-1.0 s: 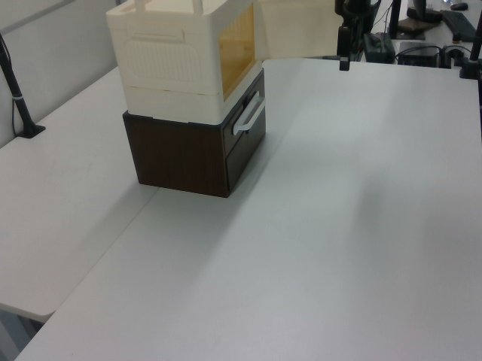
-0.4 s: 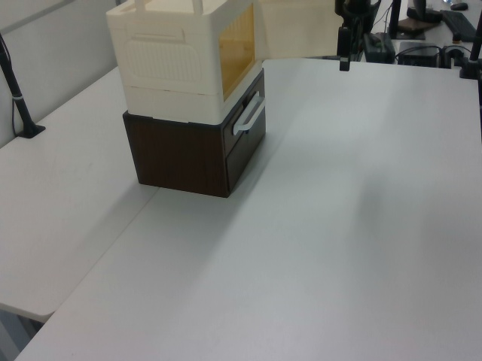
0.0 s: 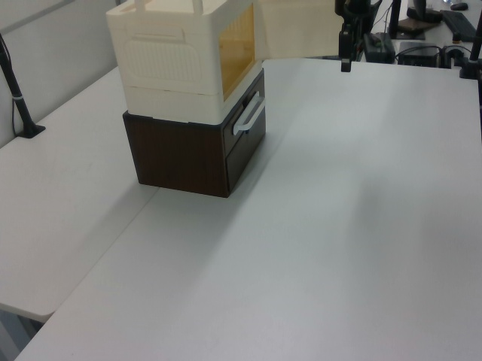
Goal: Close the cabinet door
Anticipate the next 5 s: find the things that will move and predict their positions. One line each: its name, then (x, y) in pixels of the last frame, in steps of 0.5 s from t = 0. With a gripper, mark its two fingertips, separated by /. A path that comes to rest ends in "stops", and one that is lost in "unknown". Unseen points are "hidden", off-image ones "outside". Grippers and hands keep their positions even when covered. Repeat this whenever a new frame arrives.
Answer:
cream cabinet door with orange handle: (307, 26) (307, 26) (307, 26) (307, 26) (307, 26) (305, 33) (270, 47) (243, 50) (237, 50) stops
gripper: (352, 58)/(346, 71) (349, 64)/(349, 64) (345, 20)/(345, 21) outside outside (323, 1)/(323, 1) (295, 20)/(295, 20) (272, 18)/(272, 18) (272, 36)/(272, 36) (317, 58)/(317, 58) (352, 53)/(350, 59)

